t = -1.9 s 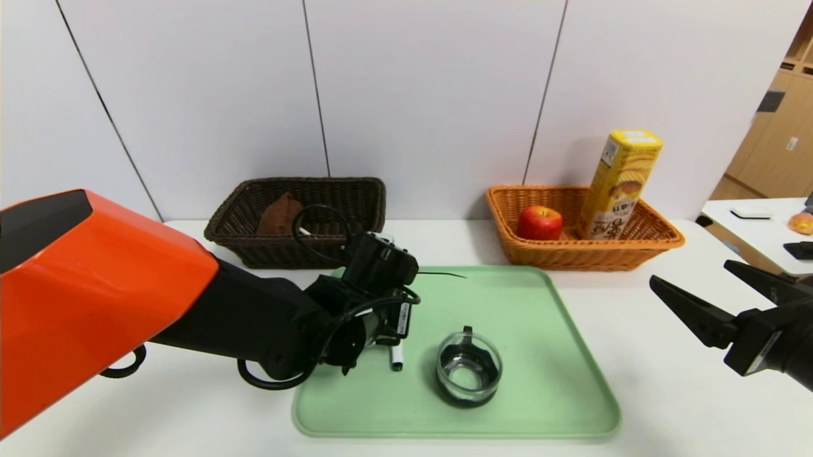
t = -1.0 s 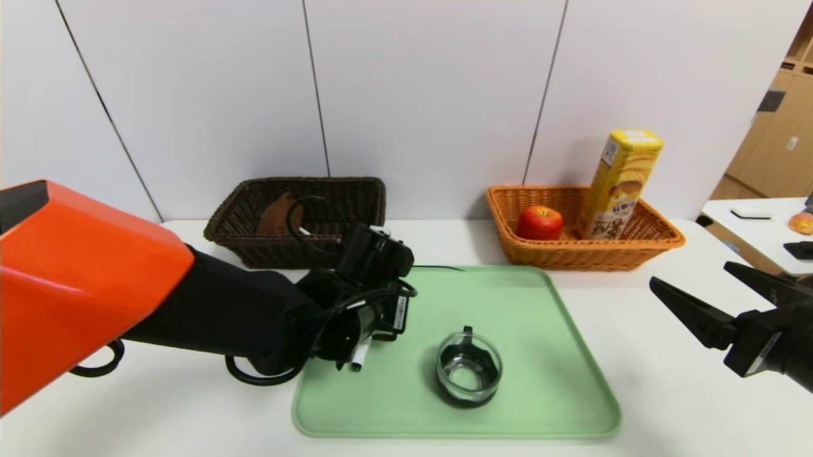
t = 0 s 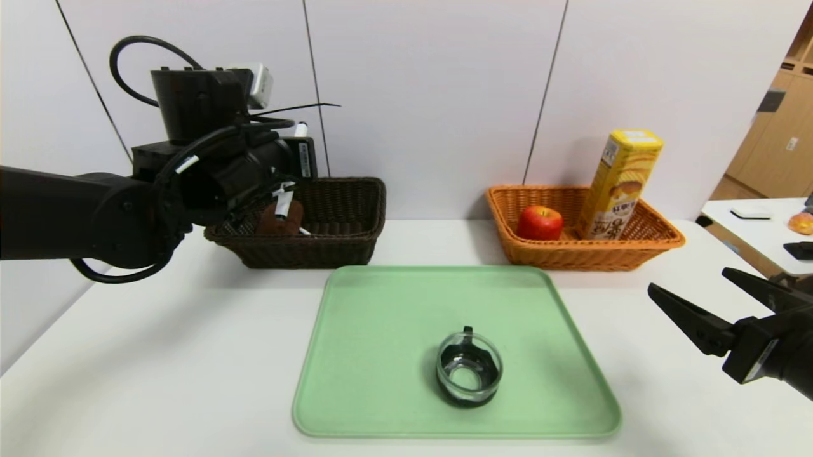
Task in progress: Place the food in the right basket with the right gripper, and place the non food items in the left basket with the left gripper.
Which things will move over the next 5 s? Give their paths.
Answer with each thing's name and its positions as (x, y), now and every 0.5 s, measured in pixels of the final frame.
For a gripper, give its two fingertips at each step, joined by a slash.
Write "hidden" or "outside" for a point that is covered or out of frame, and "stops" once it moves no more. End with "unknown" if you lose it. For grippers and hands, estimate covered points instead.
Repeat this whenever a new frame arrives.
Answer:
white marker pen: (291, 171) (307, 193) (323, 214) (335, 231) stops
robot's left gripper: (296, 147)/(302, 148) (301, 166)/(306, 166) (296, 173)/(314, 172) (293, 156)/(332, 155) (346, 193)/(400, 197) (377, 279)/(431, 334) (391, 318)/(445, 389) (417, 337)/(472, 411) (433, 348)/(487, 419) (431, 347)/(483, 412) (435, 352)/(485, 416)
robot's right gripper: (659, 293)/(727, 278) (666, 271)/(735, 257) (671, 271)/(740, 257) (672, 274)/(741, 260) (671, 279)/(740, 265) (670, 285)/(739, 270) (670, 289)/(738, 273) (668, 290)/(737, 274) stops

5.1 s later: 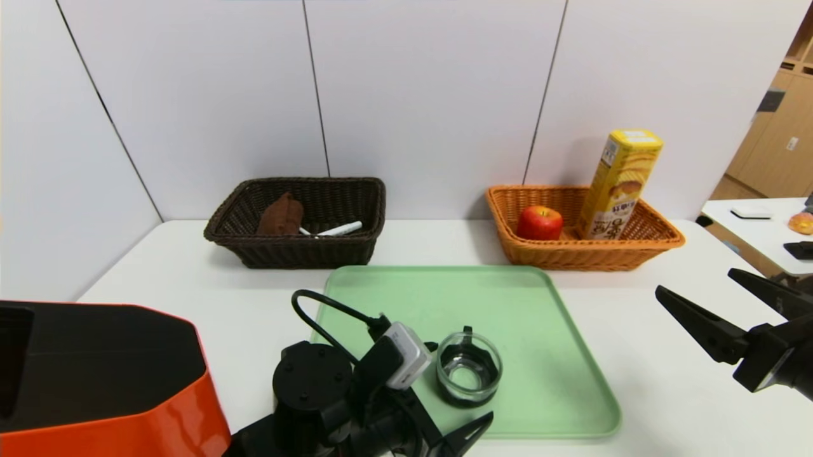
glass cup with handle: (469, 368) (469, 368) (469, 368) (463, 362) (459, 341) (400, 229) (322, 171) (293, 187) (311, 209) (317, 215) (318, 216)
robot's left gripper: (436, 353)/(485, 416) (445, 344)/(495, 404) (452, 338)/(503, 395) (454, 342)/(491, 381) (451, 328)/(488, 366) (401, 223)/(440, 244) (299, 164)/(335, 165) (283, 185)/(318, 188) (296, 204)/(329, 207) (302, 208)/(334, 212) (304, 197)/(336, 201)

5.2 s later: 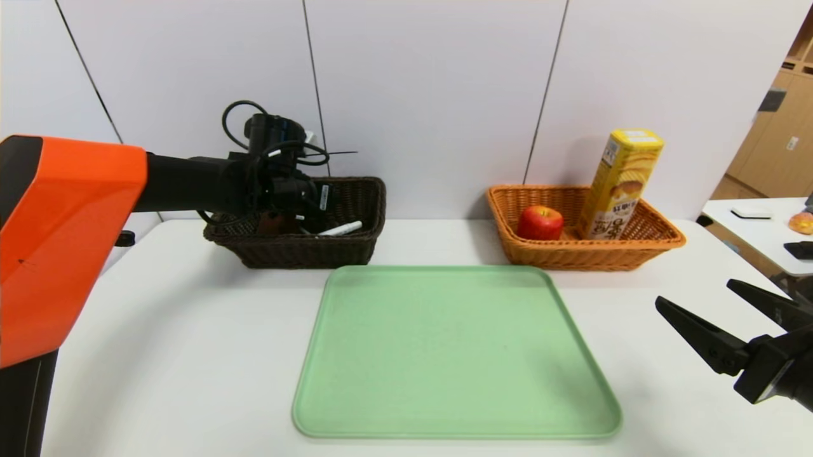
robot's left gripper: (304, 196)/(336, 199) (299, 197)/(336, 201) (293, 186)/(336, 190) (234, 155)/(292, 158) (63, 251)/(148, 259) (2, 365)/(90, 387) outside/(53, 450) outside outside outside outside
robot's right gripper: (667, 306)/(733, 290) (667, 305)/(733, 289) (667, 304)/(733, 288) (680, 298)/(749, 280) (748, 323)/outside (796, 412)/outside outside outside outside outside outside

